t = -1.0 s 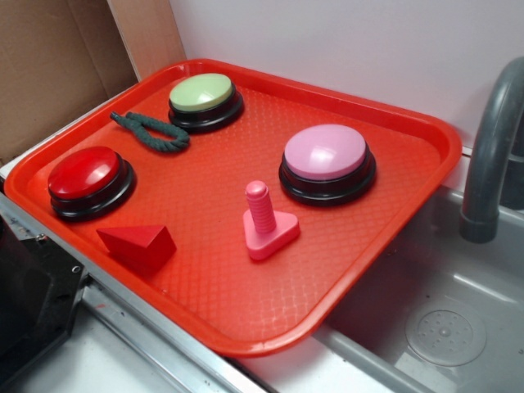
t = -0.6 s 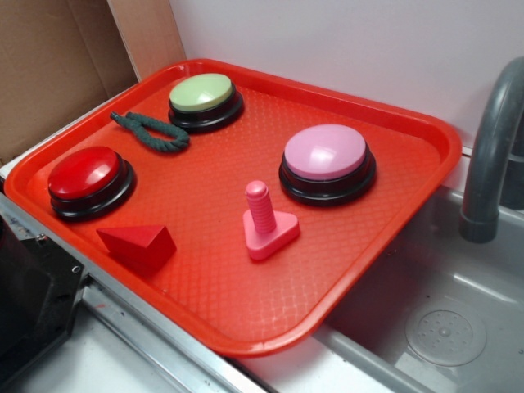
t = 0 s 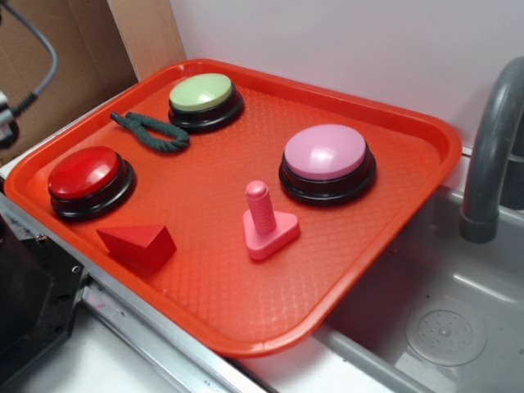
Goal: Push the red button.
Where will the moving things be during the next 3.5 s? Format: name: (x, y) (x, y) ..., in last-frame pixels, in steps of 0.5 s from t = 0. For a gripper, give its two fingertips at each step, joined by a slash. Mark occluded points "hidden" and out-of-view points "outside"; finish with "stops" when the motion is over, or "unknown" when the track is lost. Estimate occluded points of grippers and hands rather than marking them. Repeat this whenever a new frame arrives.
robot's right gripper: outside/(14, 137) (30, 152)/(54, 175) (56, 162)/(84, 188) (43, 132)/(73, 159) (30, 106)/(60, 131) (3, 87)/(37, 110) outside/(26, 98) outside/(14, 82)

